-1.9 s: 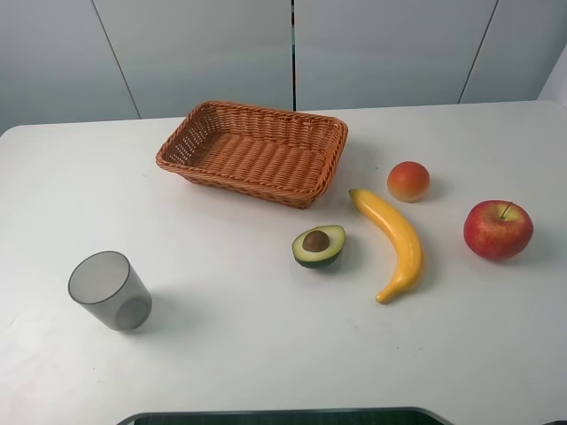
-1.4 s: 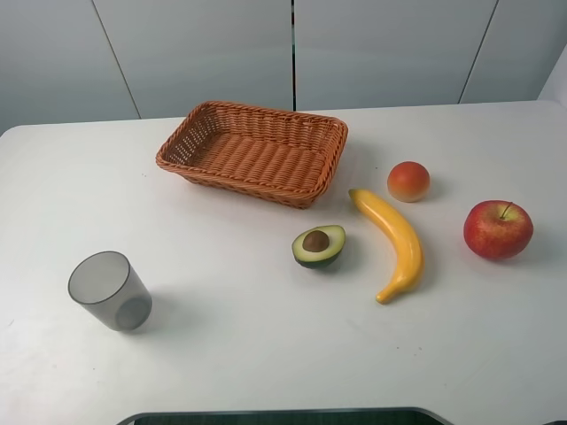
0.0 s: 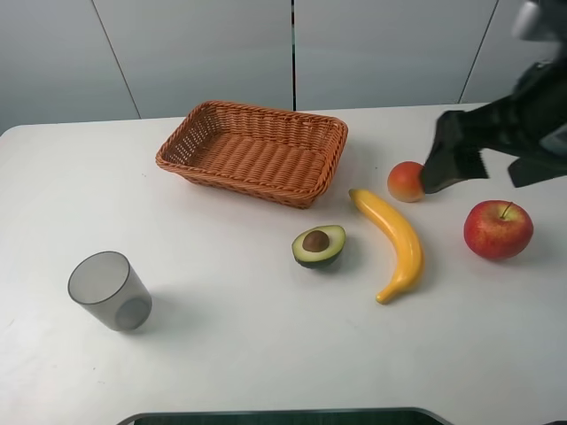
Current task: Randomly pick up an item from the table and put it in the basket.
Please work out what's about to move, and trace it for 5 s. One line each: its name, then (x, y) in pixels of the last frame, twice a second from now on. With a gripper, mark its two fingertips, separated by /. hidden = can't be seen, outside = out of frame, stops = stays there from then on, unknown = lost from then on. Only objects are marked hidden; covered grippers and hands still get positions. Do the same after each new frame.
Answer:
halved avocado with brown pit: (318, 246) (318, 246) (318, 246) (318, 246) (318, 246) (318, 246) (318, 246) (320, 246) (320, 245) (323, 230) (317, 198)
black robot gripper: (426, 192)/(516, 186) (335, 228)/(418, 222) (289, 231)/(367, 232) (273, 232)/(348, 237) (281, 240)/(353, 243) (285, 246)/(355, 248) (287, 255)/(353, 257) (296, 256)/(345, 258) (296, 255)/(345, 256) (297, 240)/(349, 240) (289, 208)/(344, 206)

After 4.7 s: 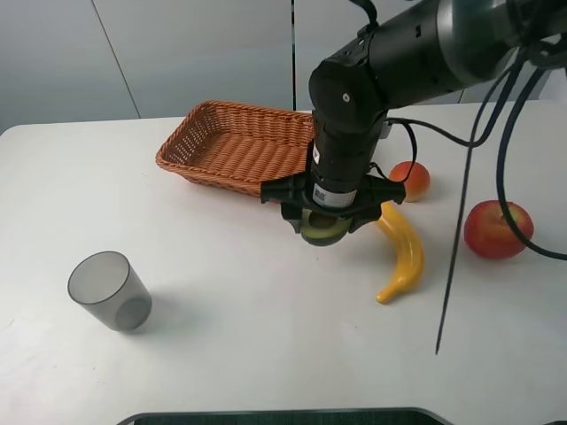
halved avocado with brown pit: (324, 223) (312, 177) (299, 160) (285, 149) (278, 145) (281, 152) stops
black robot gripper: (298, 233)/(351, 233) (282, 189)/(339, 184) (272, 171)/(323, 163) (262, 158)/(307, 149) (255, 152)/(299, 140) (252, 156)/(305, 141) (253, 160)/(315, 142) (289, 166)/(357, 148) (387, 167)/(466, 158) outside outside

